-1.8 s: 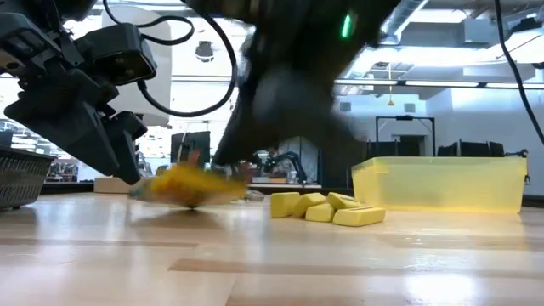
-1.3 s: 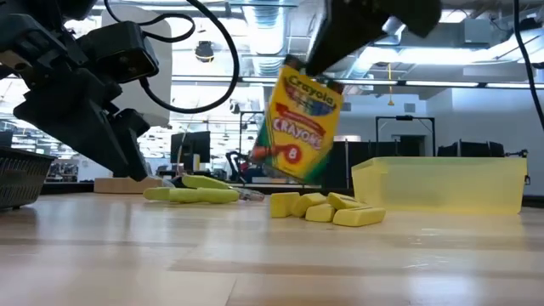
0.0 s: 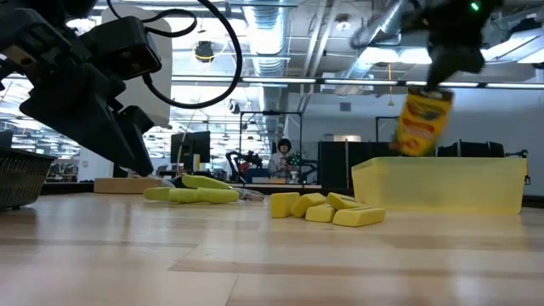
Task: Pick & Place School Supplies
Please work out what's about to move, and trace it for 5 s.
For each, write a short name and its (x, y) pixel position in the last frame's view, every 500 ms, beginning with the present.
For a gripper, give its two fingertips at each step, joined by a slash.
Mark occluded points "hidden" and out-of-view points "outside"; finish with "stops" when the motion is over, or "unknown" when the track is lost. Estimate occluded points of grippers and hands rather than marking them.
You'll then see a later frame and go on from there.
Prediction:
green-handled hole punch: (219, 190) (219, 190) (219, 190) (219, 190) (219, 190) (219, 190) (219, 190) (219, 190) (220, 189) (227, 181) (188, 155)
robot's left gripper: (149, 172)/(131, 162) (152, 169)/(135, 159) (155, 167)/(138, 158) (189, 144)/(186, 144) (202, 154)/(207, 160) (208, 169)/(210, 174) (198, 179)/(199, 184) (196, 183)/(197, 187) (199, 182)/(200, 184) (203, 180)/(203, 181) (217, 138)/(217, 138)
robot's right gripper: (426, 92)/(426, 92) (435, 131)/(435, 129) (409, 121)/(412, 114) (360, 79)/(362, 84) (321, 140)/(326, 137) (301, 161)/(306, 156) (290, 155)/(295, 153) (288, 153)/(294, 151) stops

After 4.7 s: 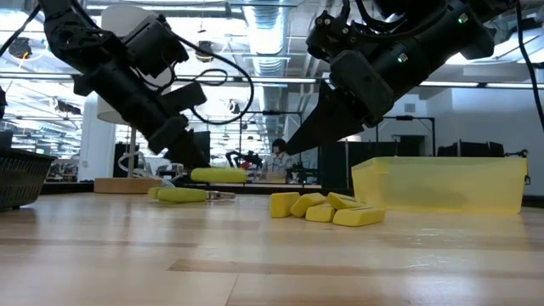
green-handled hole punch: (231, 175) (159, 141) (87, 106) (15, 73) (3, 53) (26, 48) (128, 88) (156, 86) (177, 81) (115, 95) (41, 119)
robot's left gripper: (212, 171)/(213, 171) (205, 106)/(205, 105) (114, 68)/(111, 66) (43, 98)/(38, 97) (24, 71)/(17, 69) (60, 80)/(56, 78) (119, 102)/(118, 101) (139, 114)/(140, 113) (147, 95)/(147, 94) (82, 100)/(83, 100) outside
robot's right gripper: (286, 150)/(292, 149) (289, 150)/(292, 150) (278, 131)/(283, 135) (276, 131)/(282, 137) (256, 73)/(266, 94) (268, 30)/(277, 59) (279, 37)/(284, 60) (325, 78)/(313, 92) (405, 33)/(363, 52) (404, 8)/(368, 29) (390, 28)/(360, 45)

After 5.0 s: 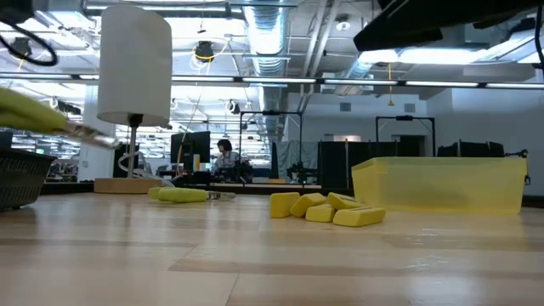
green-handled hole punch: (41, 119) (38, 96) (22, 107) (3, 125) hidden hidden (15, 146) hidden hidden hidden (19, 182)
black plastic basket: (17, 178) (17, 178) (17, 178) (17, 178) (17, 178) (24, 179) (42, 179) (45, 179) (45, 179) (43, 180) (40, 180)
robot's left gripper: outside (12, 73)/(13, 73) outside outside outside outside outside outside outside outside (54, 94)/(60, 89)
robot's right gripper: (390, 28)/(360, 45) (392, 32)/(361, 48) (370, 46)/(348, 61) (362, 53)/(344, 68) (365, 53)/(345, 67) (375, 50)/(349, 65) (379, 48)/(352, 64) (385, 45)/(355, 64) (385, 45)/(355, 64) (391, 43)/(358, 63) (384, 31)/(352, 53)

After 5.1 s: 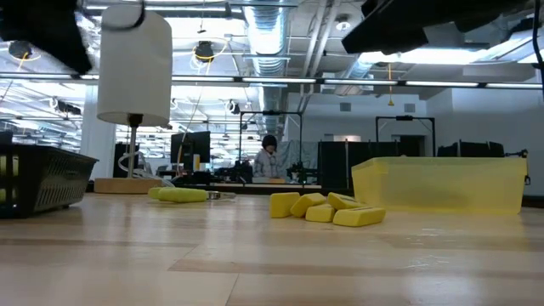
green-handled hole punch: (189, 195) (189, 195) (189, 195) (189, 195) (189, 195) (189, 195) (192, 178) (187, 137) (129, 114) (78, 112) (56, 120)
robot's left gripper: (90, 74)/(95, 69) (164, 93)/(169, 90) (194, 147)/(200, 145) (184, 186)/(190, 186) (180, 191)/(186, 189) (174, 207)/(180, 207) (187, 184)/(188, 184) (171, 139)/(170, 137) (97, 101)/(93, 97) (62, 114)/(61, 111) (31, 118)/(32, 114)
robot's right gripper: (380, 25)/(348, 47) (355, 31)/(331, 50) (356, 36)/(333, 55) (358, 36)/(335, 57) (358, 36)/(335, 57) (364, 34)/(338, 57) (366, 40)/(340, 61) (368, 44)/(342, 64) (366, 41)/(341, 63) (382, 32)/(351, 57) (392, 23)/(356, 51)

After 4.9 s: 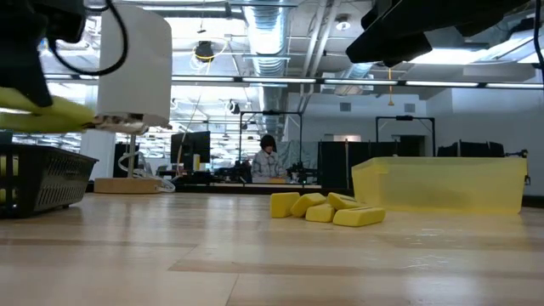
green-handled hole punch: (61, 116) (36, 139) (41, 120) (45, 117) (43, 115) (27, 138) (21, 160) (20, 168) stops
black plastic basket: (40, 180) (39, 180) (39, 180) (39, 180) (39, 177) (40, 164) (44, 172) (46, 181) stops
robot's left gripper: (45, 111)/(46, 107) outside (10, 110)/(14, 105) (26, 101)/(30, 96) (4, 112)/(8, 109) outside outside (43, 96)/(61, 70) (116, 70)/(119, 53) (33, 149)/(33, 149) (14, 145)/(13, 145)
robot's right gripper: (388, 29)/(354, 55) outside/(385, 35) (522, 2)/(427, 43) outside/(461, 36) outside/(411, 39) (429, 1)/(370, 37) outside/(371, 31) outside/(351, 22) outside/(308, 3) outside/(285, 22) outside/(267, 20)

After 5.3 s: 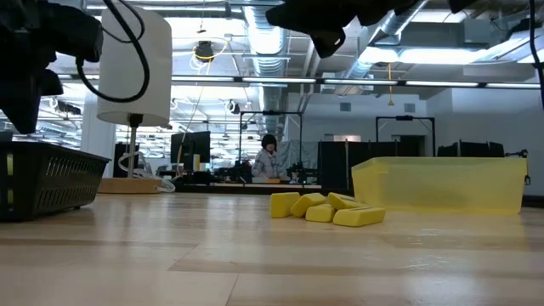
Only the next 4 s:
yellow eraser: (285, 205) (285, 205) (285, 205) (285, 205) (285, 205) (272, 208) stops
robot's left gripper: (29, 133)/(29, 133) (153, 65)/(153, 65) (204, 108)/(203, 107) (232, 122)/(230, 119) (235, 120)/(234, 115) (226, 132)/(226, 127) (215, 145)/(214, 142) stops
robot's right gripper: outside/(269, 17) outside/(274, 23) (299, 94)/(296, 105) (305, 124)/(300, 126) (314, 155)/(302, 152) (287, 197)/(271, 190) (287, 198)/(272, 194) (323, 187)/(304, 186) (321, 189)/(301, 189)

